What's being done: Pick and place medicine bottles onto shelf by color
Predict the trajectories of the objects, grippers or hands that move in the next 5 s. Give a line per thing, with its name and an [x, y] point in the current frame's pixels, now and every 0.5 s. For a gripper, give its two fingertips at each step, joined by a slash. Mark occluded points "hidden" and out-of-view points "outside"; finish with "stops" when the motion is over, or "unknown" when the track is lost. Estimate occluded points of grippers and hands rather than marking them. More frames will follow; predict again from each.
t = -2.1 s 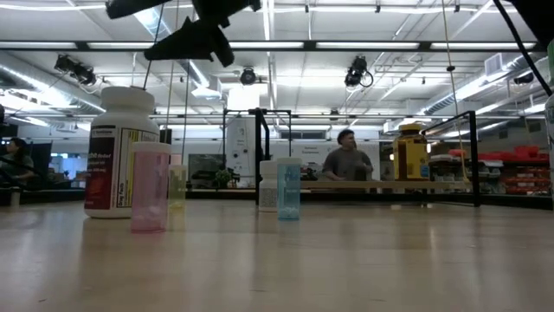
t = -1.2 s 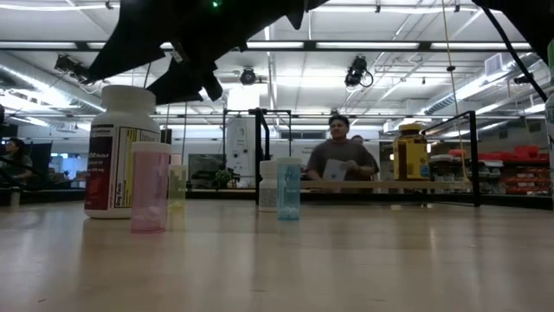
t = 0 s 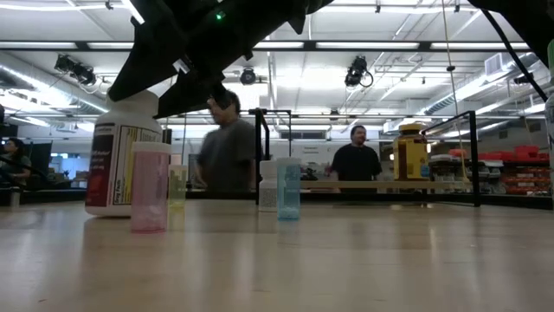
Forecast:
large white bottle with red label: [126, 153] [122, 151] [197, 64] [271, 69] [345, 74] [358, 85] [354, 99] [351, 113] [329, 124] [305, 136] [294, 146]
robot's left gripper: outside outside outside outside outside outside outside outside [225, 4]/outside [220, 14]/outside [217, 19]/outside
robot's right gripper: [115, 95]/[147, 115] [115, 91]/[141, 110] [192, 9]/[211, 39] [294, 25]/[313, 44] [329, 40]/[354, 49] [330, 62]/[353, 65] [330, 86]/[348, 84] [328, 96]/[343, 93] [320, 104]/[332, 106] [290, 112]/[301, 117] [282, 122]/[293, 127]

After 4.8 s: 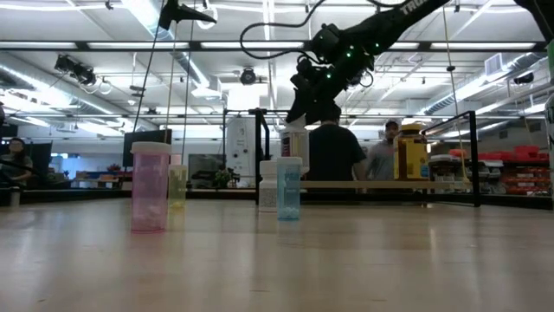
robot's left gripper: [218, 18]/outside [215, 26]/outside [224, 38]/[243, 9] [220, 42]/[240, 14] [218, 44]/[238, 18] [220, 43]/[239, 16] [224, 41]/[242, 12] [225, 41]/[242, 11] [226, 40]/[243, 9] [226, 39]/[243, 9] [231, 34]/[246, 1]
robot's right gripper: [286, 120]/[296, 126] [284, 124]/[295, 129] [286, 126]/[297, 131] [290, 128]/[301, 132] [291, 133]/[303, 138] [286, 131]/[298, 136] [282, 130]/[297, 138] [279, 128]/[295, 136] [278, 123]/[294, 131] [276, 120]/[292, 129] [271, 104]/[287, 112]

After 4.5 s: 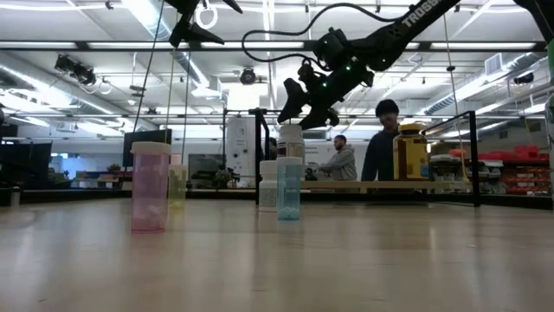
robot's left gripper: [226, 39]/[243, 9] [231, 34]/[246, 1] [235, 27]/outside [238, 23]/outside [239, 19]/outside [228, 17]/outside [219, 17]/outside [216, 12]/outside [205, 6]/outside [187, 4]/outside [179, 11]/outside
robot's right gripper: [276, 120]/[292, 129] [271, 104]/[287, 112] [278, 74]/[293, 83] [295, 45]/[308, 61] [299, 28]/[317, 51] [310, 3]/[338, 35] outside outside outside outside outside

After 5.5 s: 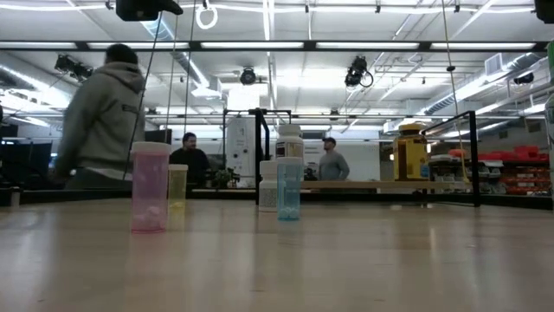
green bottle with green cap: [551, 128] [551, 127] [467, 109] [390, 100] [347, 131] [358, 147] [366, 153] [363, 159] stops
robot's left gripper: [179, 11]/outside [179, 11]/outside [176, 8]/outside outside outside [192, 13]/outside [210, 9]/outside stops
robot's right gripper: outside outside outside [376, 64]/[397, 78] [337, 113]/[353, 118] [354, 134]/[366, 134] [361, 139]/[371, 139] [357, 146]/[367, 147] [358, 149]/[370, 149] [357, 148]/[373, 148] [354, 122]/[373, 126]

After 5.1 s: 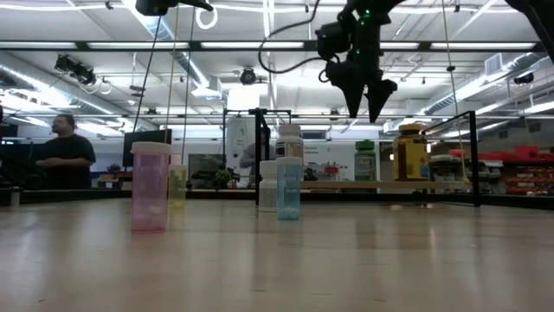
robot's left gripper: [213, 8]/outside [204, 30]/outside [175, 64]/[196, 34] [157, 63]/[177, 36] [143, 61]/[164, 35] [138, 62]/[160, 37] [138, 62]/[160, 37] [138, 62]/[160, 37] [138, 62]/[160, 37] [137, 60]/[159, 34] [133, 58]/[155, 31]
robot's right gripper: [352, 117]/[371, 122] [346, 93]/[367, 105] [291, 74]/[325, 97] [264, 121]/[301, 139] [257, 128]/[295, 146] [257, 129]/[295, 146] [257, 129]/[295, 146] [258, 130]/[294, 145] [261, 131]/[297, 146] [261, 139]/[297, 151] [250, 158]/[287, 169]

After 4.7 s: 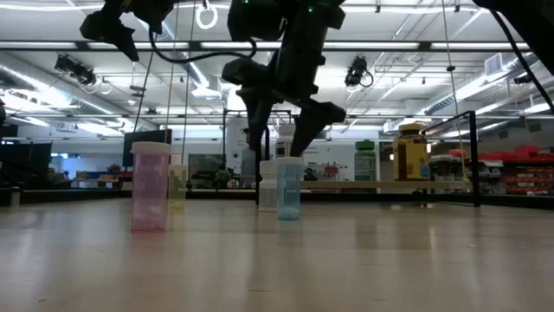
small white bottle: [271, 186] [271, 186] [271, 186] [271, 186] [272, 186] [277, 187] [296, 189] [322, 197] [333, 197] [341, 198] [351, 198]
robot's left gripper: [136, 59]/[158, 33] [133, 58]/[155, 31] [133, 58]/[156, 31] [132, 57]/[155, 30] [132, 57]/[155, 30] [132, 57]/[155, 30] [132, 57]/[155, 30] [132, 57]/[155, 29] [131, 56]/[152, 28] [130, 55]/[155, 27] [127, 52]/[154, 25]
robot's right gripper: [255, 150]/[292, 162] [248, 158]/[284, 169] [251, 158]/[284, 169] [253, 159]/[285, 169] [259, 161]/[287, 169] [272, 163]/[288, 167] [295, 159]/[300, 160] [304, 142]/[315, 146] [336, 169]/[327, 169] [335, 186]/[321, 182] [353, 201]/[333, 197]

